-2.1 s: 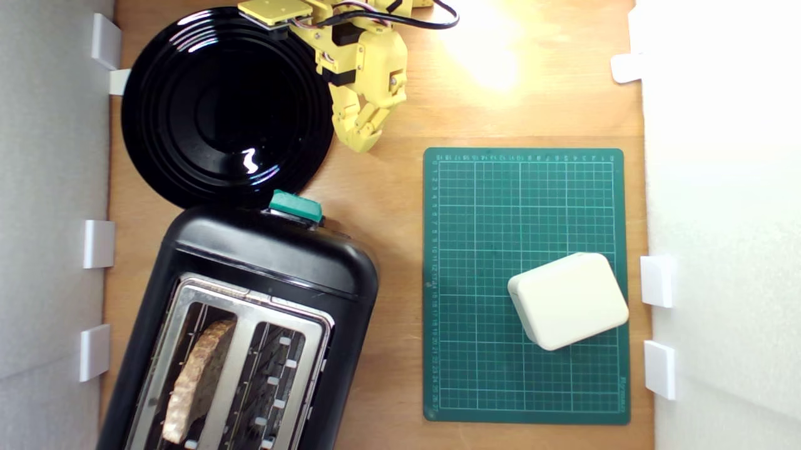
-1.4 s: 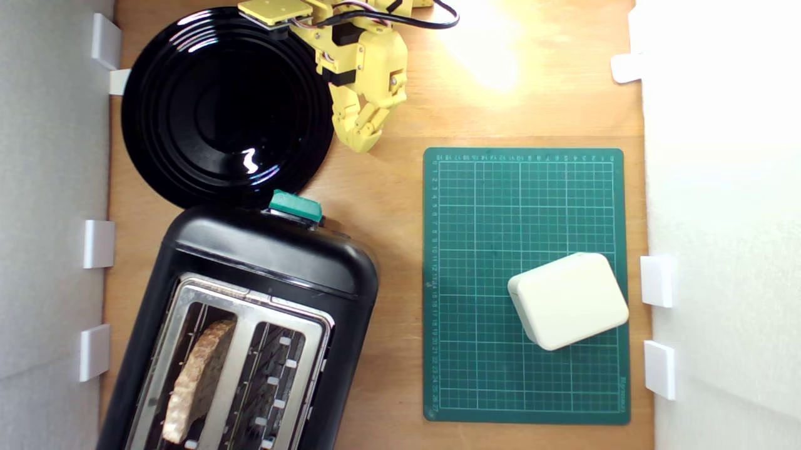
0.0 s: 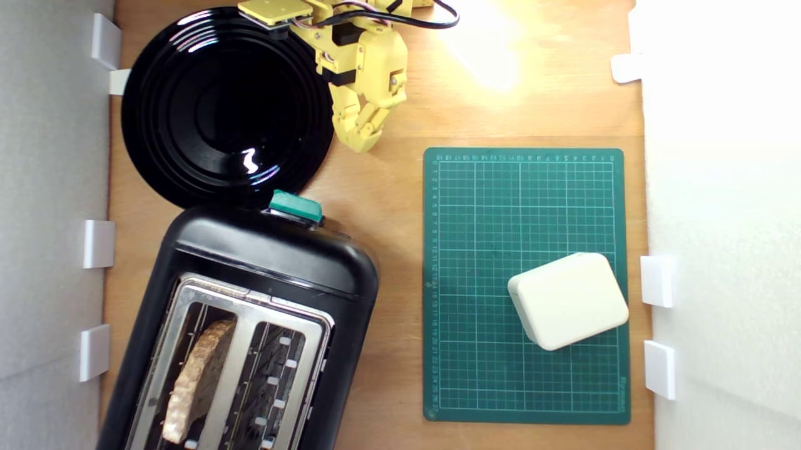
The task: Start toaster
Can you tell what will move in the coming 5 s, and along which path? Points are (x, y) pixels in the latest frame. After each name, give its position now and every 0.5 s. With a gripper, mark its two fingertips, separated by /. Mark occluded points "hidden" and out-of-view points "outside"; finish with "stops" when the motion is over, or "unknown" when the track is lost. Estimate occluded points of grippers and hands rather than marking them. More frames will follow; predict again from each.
slice of bread: (199, 380) (199, 380) (199, 380) (199, 380) (199, 380) (199, 380) (202, 378) (205, 375) (212, 369) hidden hidden
yellow gripper: (355, 149)/(363, 151) (347, 147)/(356, 150) (332, 140)/(342, 144) (294, 160)/(304, 165) (264, 176)/(277, 184) (279, 199)/(290, 205) (288, 210)/(299, 215) (293, 216)/(305, 220) (298, 217)/(309, 221) (303, 219)/(313, 222) (306, 220)/(316, 224)

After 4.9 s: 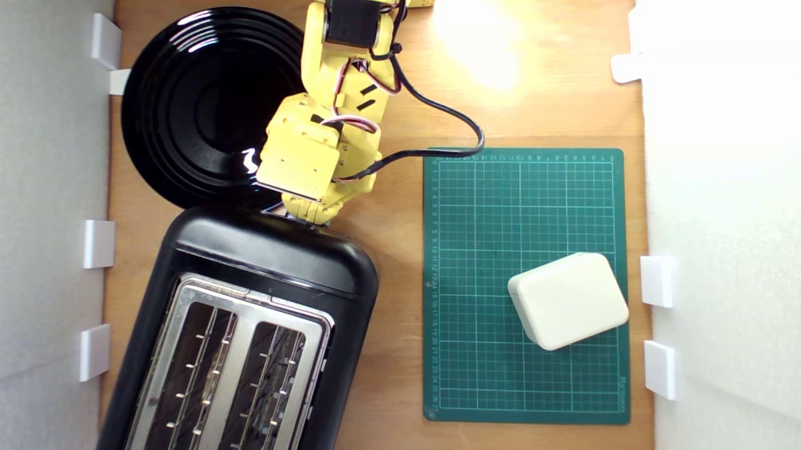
yellow gripper: (305, 220)/(315, 224) (307, 220)/(317, 224) (305, 220)/(315, 224) (305, 220)/(315, 223) (304, 219)/(314, 223) (305, 215)/(315, 219) (309, 197)/(320, 201) (312, 179)/(324, 183) (317, 165)/(330, 169) (327, 167)/(338, 171) (335, 163)/(344, 166)

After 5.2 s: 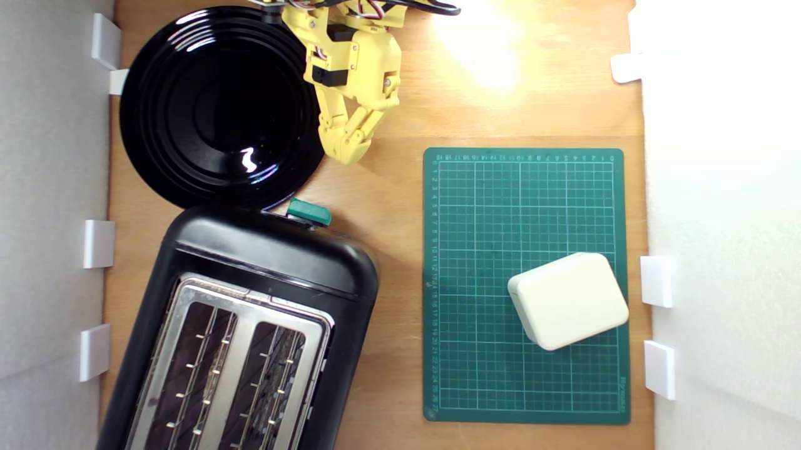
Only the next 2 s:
yellow gripper: (338, 160)/(347, 164) (348, 157)/(356, 160) (357, 155)/(364, 157) stops

